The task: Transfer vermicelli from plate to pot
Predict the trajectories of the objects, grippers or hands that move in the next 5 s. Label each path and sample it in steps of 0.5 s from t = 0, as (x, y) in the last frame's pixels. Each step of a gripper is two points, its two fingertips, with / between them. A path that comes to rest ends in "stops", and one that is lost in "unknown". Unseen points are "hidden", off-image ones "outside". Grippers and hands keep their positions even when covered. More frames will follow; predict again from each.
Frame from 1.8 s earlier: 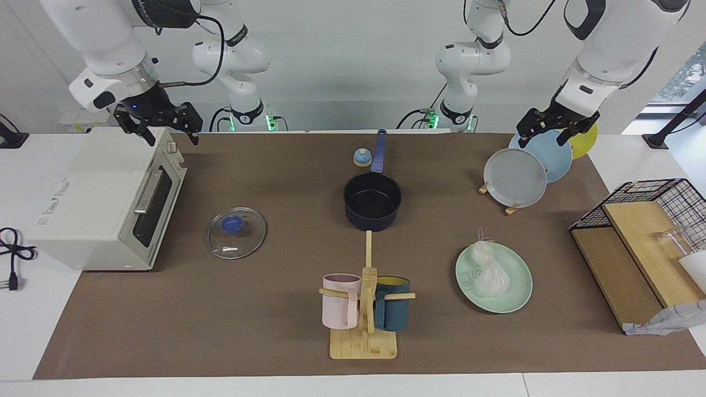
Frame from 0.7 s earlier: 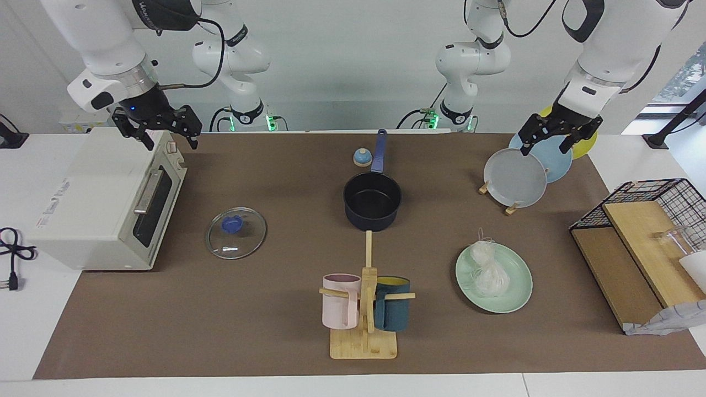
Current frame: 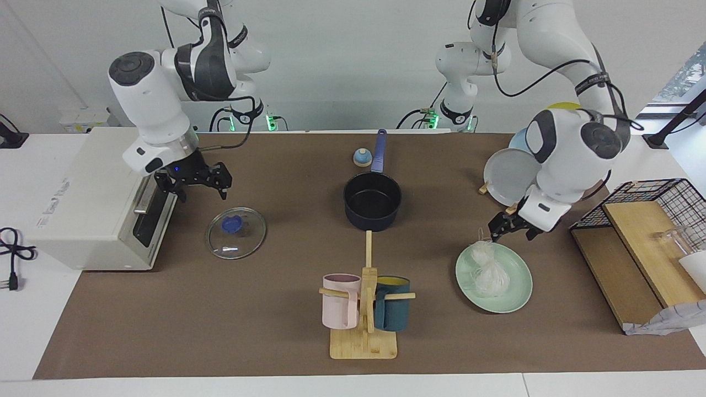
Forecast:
glass lid with blue knob: (237, 233) (237, 233) (237, 233) (237, 233) (237, 233) (238, 233) (238, 232) (238, 226) (246, 207) (272, 191) (341, 171)
white vermicelli bundle: (488, 270) (488, 270) (488, 271) (489, 247) (491, 223) (447, 188) (390, 174) (375, 192) (372, 202) stops
robot's left gripper: (497, 239)/(530, 237) (478, 269)/(509, 269) (475, 272)/(504, 272) (488, 275)/(497, 275) (494, 246)/(502, 246) (445, 170)/(454, 170) (374, 169)/(382, 168) (370, 191)/(377, 190) (366, 202)/(375, 201) (382, 190)/(412, 190) (495, 160)/(530, 160)
robot's right gripper: (186, 200)/(223, 197) (206, 228)/(240, 225) (214, 230)/(246, 227) (219, 229)/(250, 226) (222, 231)/(252, 227) (224, 232)/(249, 229) (226, 232)/(247, 229) (225, 227)/(246, 223) (233, 205)/(256, 201) (259, 189)/(283, 187) (329, 166)/(351, 166)

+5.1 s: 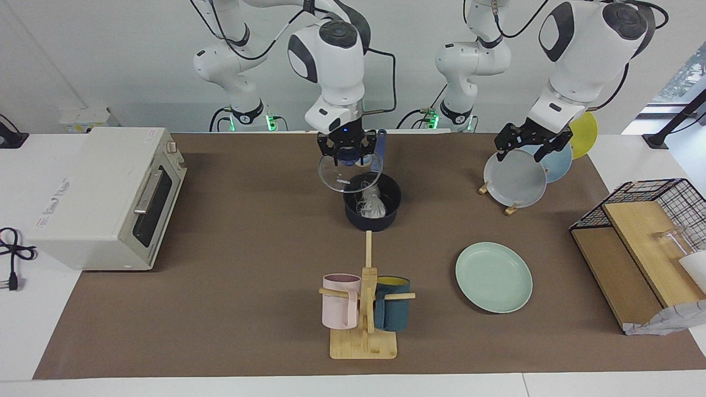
glass lid with blue knob: (350, 169) (366, 179) (370, 187) (371, 192) stops
robot's left gripper: (502, 159)/(537, 159) (513, 152)/(550, 151) (514, 149)/(551, 149) (521, 156)/(558, 154) stops
robot's right gripper: (338, 165)/(361, 164) (357, 175)/(378, 174) (360, 182)/(381, 181) (361, 187)/(382, 186) (363, 189)/(383, 189) stops

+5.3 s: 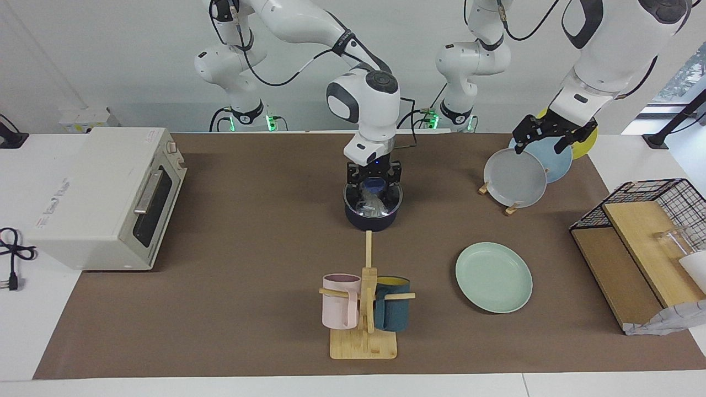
robot's right gripper: (359, 193)/(385, 192) (353, 189)/(385, 189) (299, 172)/(334, 174) (217, 143)/(257, 143) (182, 147)/(222, 146) (167, 148)/(207, 148) (161, 147)/(200, 148) (154, 147)/(193, 148) stops

